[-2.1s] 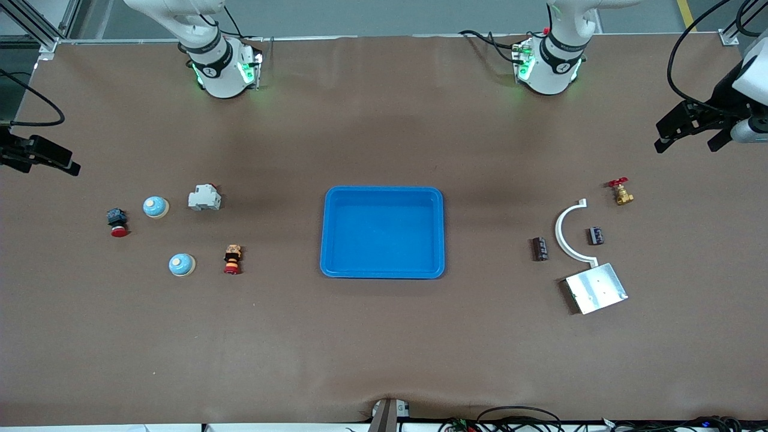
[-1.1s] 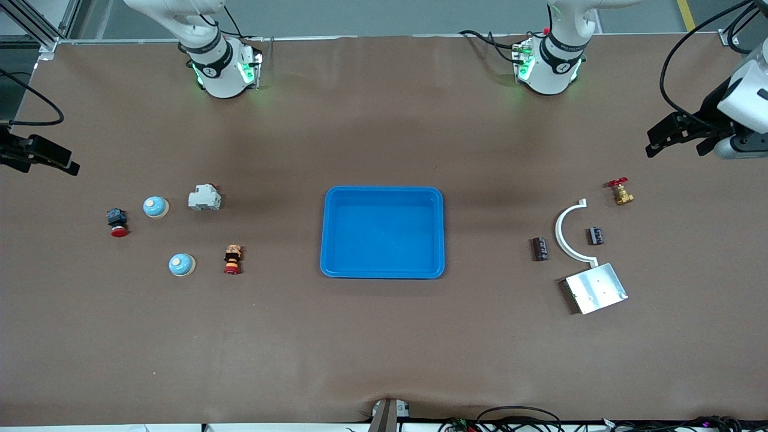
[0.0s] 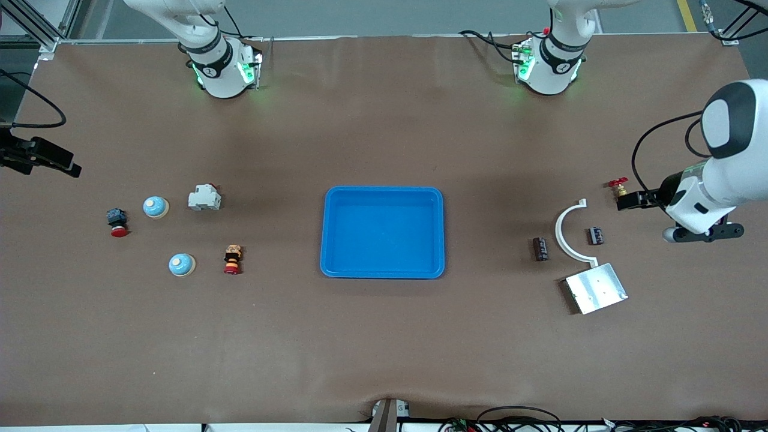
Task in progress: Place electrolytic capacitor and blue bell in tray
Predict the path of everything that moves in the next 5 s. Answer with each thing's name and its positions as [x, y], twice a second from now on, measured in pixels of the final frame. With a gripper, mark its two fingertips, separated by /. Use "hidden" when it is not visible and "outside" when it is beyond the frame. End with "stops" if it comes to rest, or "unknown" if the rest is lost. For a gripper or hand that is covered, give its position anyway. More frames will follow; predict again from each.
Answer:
black electrolytic capacitor: [595, 236] [595, 236] [595, 236] [595, 236] [595, 236] [595, 236] [595, 236] [596, 239] [604, 239] [588, 233] [530, 231]
robot's left gripper: [620, 207]/[658, 203] [607, 226]/[642, 222] [598, 234]/[631, 230] [590, 236]/[621, 232] [583, 237]/[613, 233] [582, 238]/[612, 234] [587, 238]/[604, 235] [591, 240]/[602, 237] [602, 241]/[613, 239] [591, 233]/[603, 229] [531, 227]/[543, 221]
robot's right gripper: [34, 170]/[78, 173] [46, 178]/[88, 181] [57, 191]/[95, 191] [83, 191]/[117, 192] [100, 189]/[132, 190] [115, 193]/[145, 195] [127, 200]/[156, 202] [133, 202]/[162, 204] [140, 204]/[167, 207] [146, 206]/[167, 208] [152, 208]/[171, 209]

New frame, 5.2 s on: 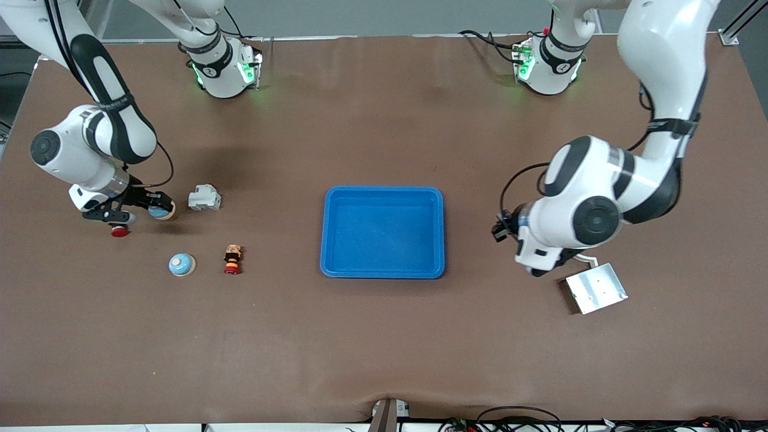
blue bell: [162, 209] [160, 197] [199, 187] [245, 185] [287, 188] [321, 197] [340, 208] [349, 214] [352, 217] stops
black electrolytic capacitor: [500, 229] [450, 235] [421, 234] [412, 231] [408, 228] [407, 226] [407, 226] [409, 223] [413, 219] stops
robot's left gripper: [499, 225]/[510, 218] [448, 233]/[458, 226] [418, 231]/[428, 224] [415, 226]/[424, 220] [411, 222]/[420, 215] [411, 218]/[420, 212] [411, 218]/[420, 210] [404, 223]/[427, 205] [416, 205]/[444, 184] [458, 197]/[493, 180] [529, 192]/[568, 183]
robot's right gripper: [151, 207]/[170, 208] [149, 194]/[167, 195] [188, 183]/[207, 187] [228, 177]/[247, 184] [276, 181]/[294, 191] [317, 189]/[334, 201] [334, 200]/[349, 213] [344, 207]/[358, 221] [351, 211]/[364, 225] [349, 211]/[365, 227] [344, 210]/[364, 231]

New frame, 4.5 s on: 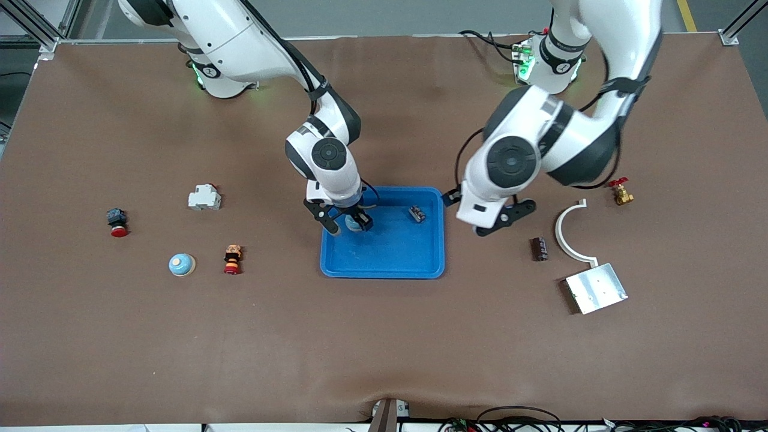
robot's left gripper: [455, 197]/[489, 180] [524, 192]/[563, 183] [558, 210]/[595, 203] [547, 227]/[582, 221] [535, 236]/[567, 231] [528, 241]/[559, 237] [526, 246]/[556, 242] [524, 245]/[553, 241] [523, 245]/[552, 242] [524, 245]/[547, 242] [530, 246]/[541, 245]
robot's right gripper: [350, 211]/[365, 227] [345, 210]/[365, 230] [282, 210]/[309, 230] [223, 216]/[254, 231] [184, 238]/[217, 247] [170, 249]/[203, 255] [154, 256]/[187, 260] [156, 262]/[187, 265] [156, 263]/[187, 264] [162, 260]/[193, 262] [166, 259]/[196, 260]

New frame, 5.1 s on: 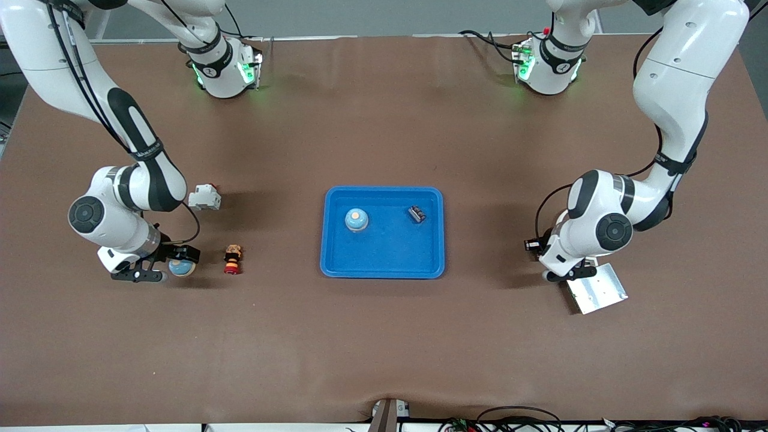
blue bell: [181, 264] [180, 264] [179, 265] [183, 264] [193, 260] [199, 251] [205, 241] [238, 235] [267, 236] [293, 234] [316, 238]
black electrolytic capacitor: [540, 248] [539, 250] [538, 252] [537, 250] [525, 244] [485, 249] [446, 254] [429, 258] [416, 254] stops
robot's left gripper: [530, 246]/[540, 245] [530, 246]/[540, 245] [530, 248]/[540, 246] [536, 246]/[546, 243] [519, 239]/[530, 234] [474, 240]/[483, 234] [436, 254]/[444, 246] [424, 257]/[432, 250] [414, 253]/[422, 246] stops
robot's right gripper: [166, 259]/[196, 260] [165, 259]/[194, 260] [170, 260]/[190, 261] [171, 260]/[190, 261] [184, 253]/[204, 257] [188, 242]/[208, 247] [196, 231]/[217, 238] [230, 224]/[251, 233] [259, 224]/[278, 235] [288, 222]/[305, 234] [310, 223]/[326, 236]

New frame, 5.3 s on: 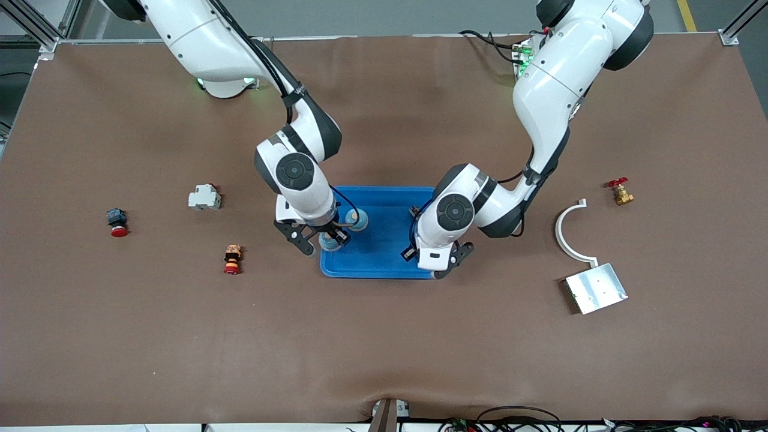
blue bell: [331, 240] [340, 246] [349, 246] stops
robot's left gripper: [410, 252]/[420, 244] [405, 259]/[425, 241] [417, 256]/[442, 234] [468, 239]/[498, 218] [547, 213]/[585, 202] [610, 183]/[649, 179] [597, 181]/[634, 178] [598, 182]/[635, 179] [629, 177]/[670, 175] [660, 184]/[704, 182] [660, 182]/[704, 179]
robot's right gripper: [326, 228]/[341, 241] [336, 235]/[350, 249] [347, 233]/[361, 247] [349, 235]/[362, 249] [350, 236]/[364, 249] [347, 232]/[367, 253] [346, 235]/[367, 257] [336, 236]/[358, 259] [293, 235]/[321, 256] [229, 240]/[265, 254] [151, 249]/[192, 252]

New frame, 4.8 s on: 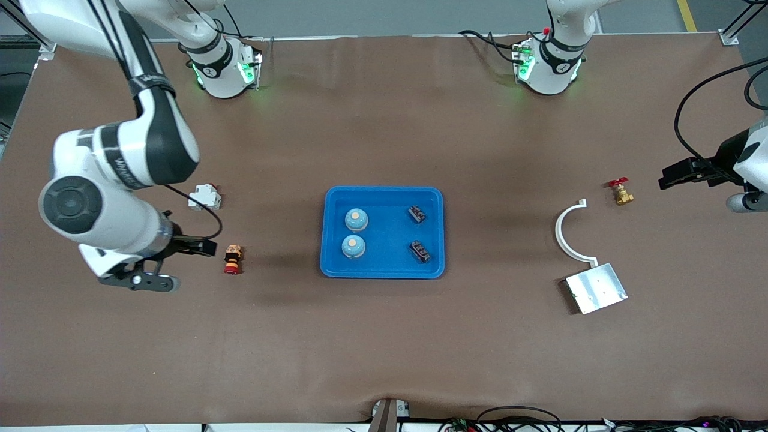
robot's left gripper: [662, 186]/[706, 183] [659, 180]/[703, 177] [658, 181]/[702, 177] [657, 181]/[702, 177] [653, 182]/[697, 179] [656, 182]/[700, 179] [676, 182]/[724, 179] [662, 166]/[711, 160] stops
robot's right gripper: [169, 246]/[210, 252] [130, 245]/[174, 247] [80, 232]/[127, 232] [85, 212]/[132, 210] [68, 179]/[116, 178] [63, 167]/[112, 167] [58, 166]/[105, 167] [54, 158]/[101, 159] [55, 155]/[101, 155] [46, 150]/[93, 151] [37, 147]/[85, 151]

